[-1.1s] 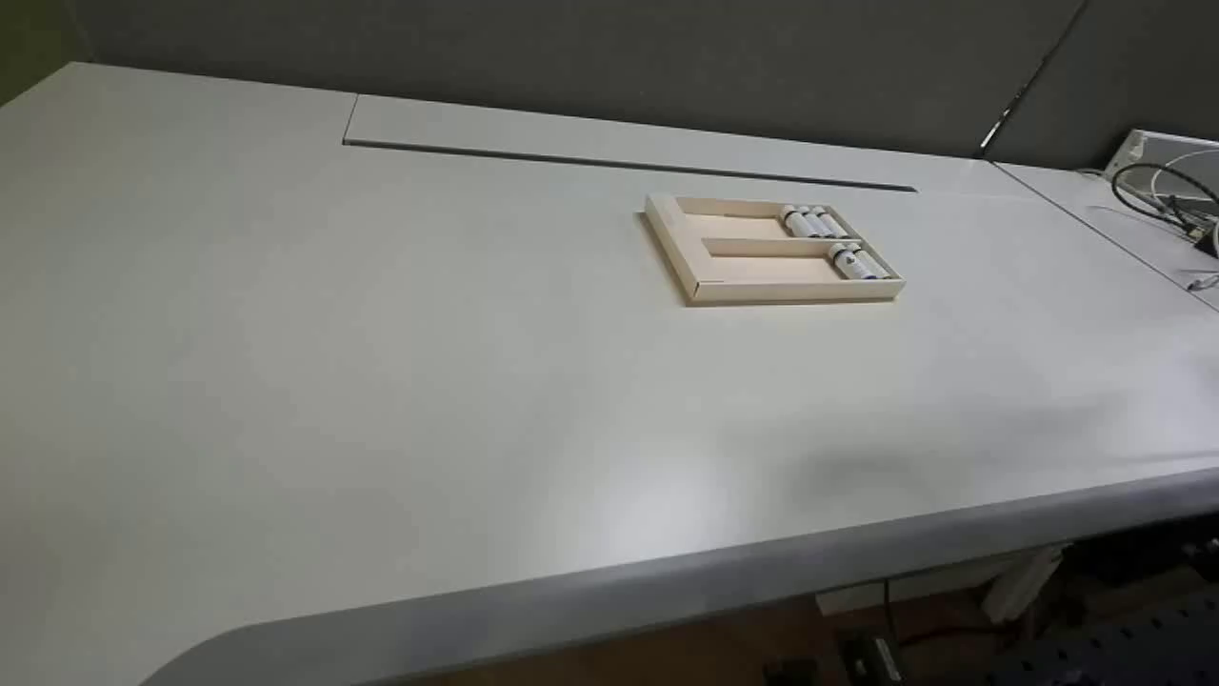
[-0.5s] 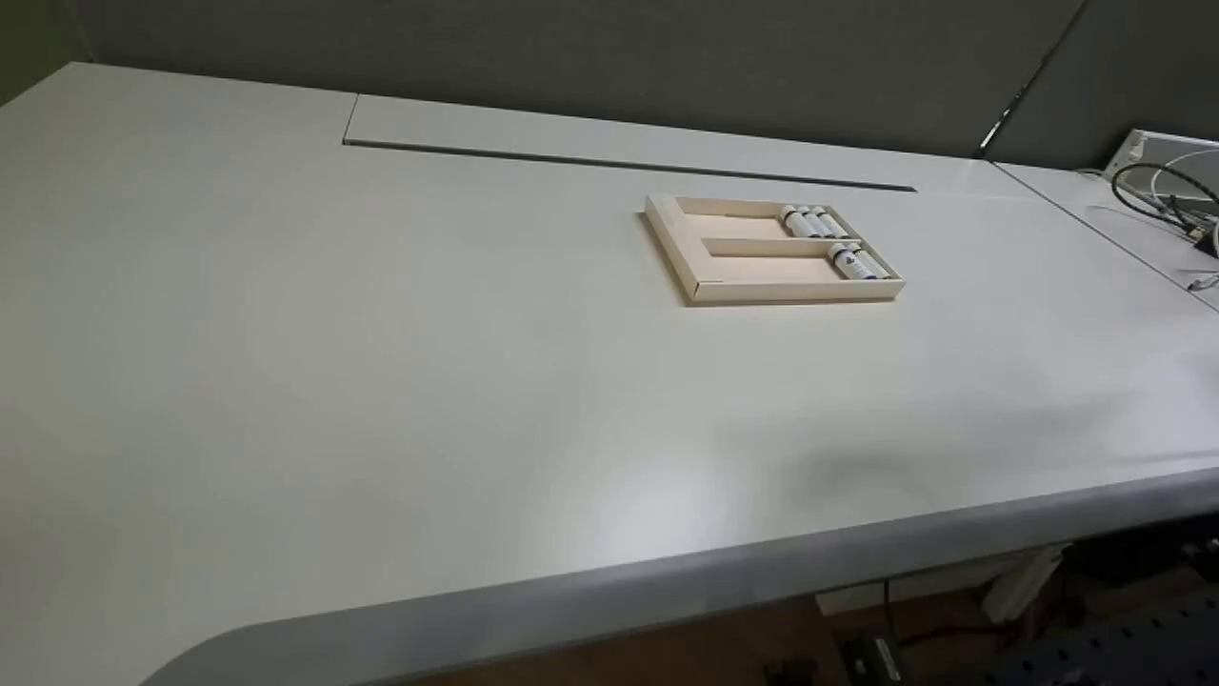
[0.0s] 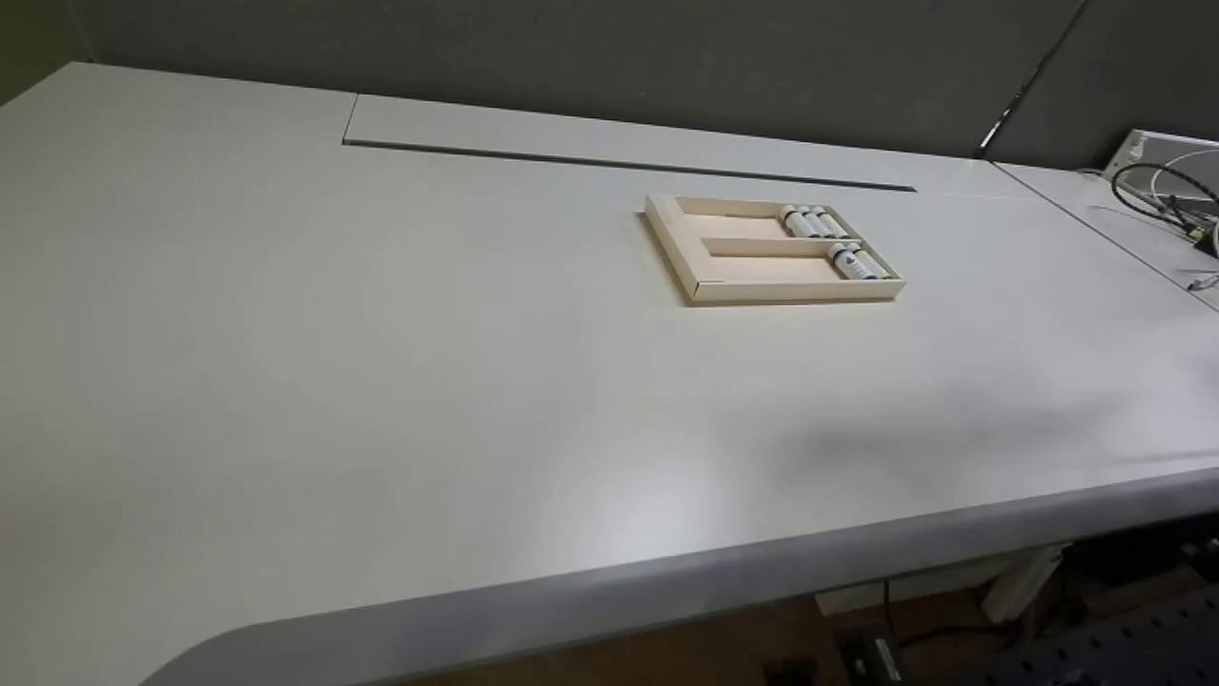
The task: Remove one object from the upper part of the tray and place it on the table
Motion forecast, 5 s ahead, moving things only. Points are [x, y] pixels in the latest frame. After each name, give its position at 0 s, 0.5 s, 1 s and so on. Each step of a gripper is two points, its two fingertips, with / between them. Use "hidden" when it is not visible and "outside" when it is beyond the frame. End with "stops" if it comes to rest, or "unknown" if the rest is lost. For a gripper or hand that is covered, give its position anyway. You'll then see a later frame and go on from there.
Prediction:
gripper: outside outside [925, 48]/[878, 26] [874, 124]/[826, 111] [842, 163]/[795, 154] [842, 166]/[795, 157] [830, 178]/[783, 175] [818, 196]/[770, 193] [810, 215]/[761, 212] [806, 220]/[758, 217] [806, 224]/[757, 220]

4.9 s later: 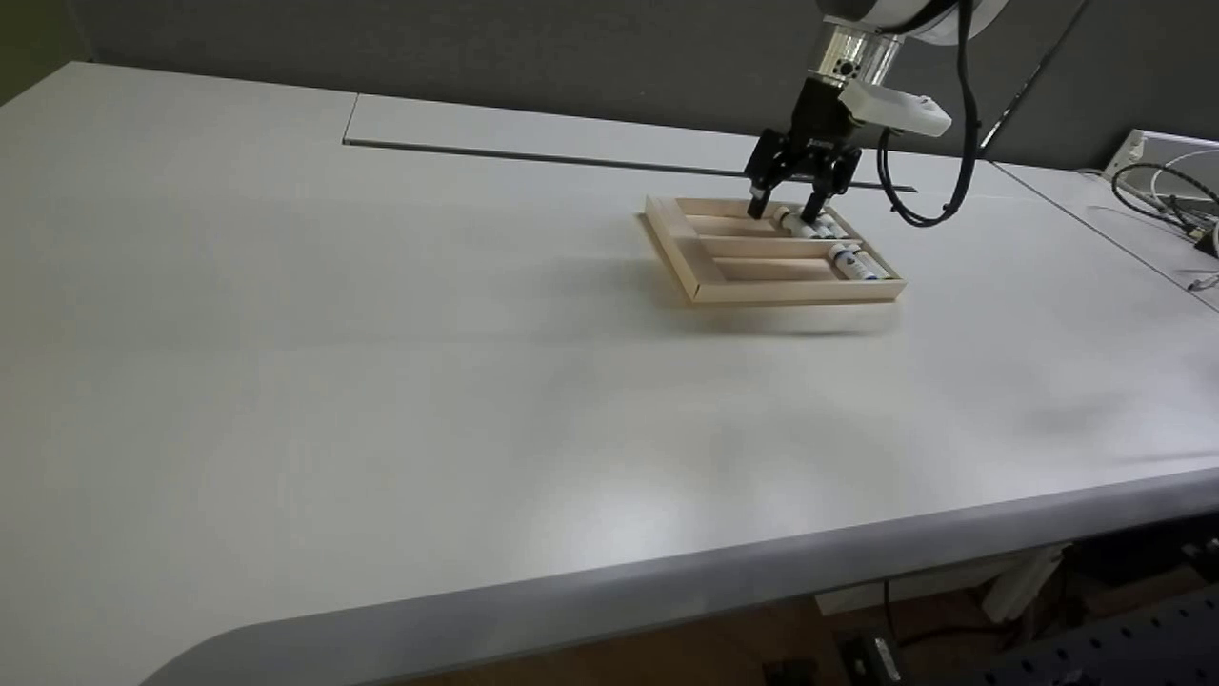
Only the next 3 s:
small white bottle with dark cap: [794, 225] [793, 225] [787, 225] [786, 206] [834, 145] [904, 178] [910, 219]
gripper: [804, 221]/[756, 217] [809, 237]/[760, 233] [800, 239]/[773, 237] [788, 215]/[774, 214] [842, 155]/[828, 153] [918, 184]/[907, 184] [918, 235]/[906, 236]

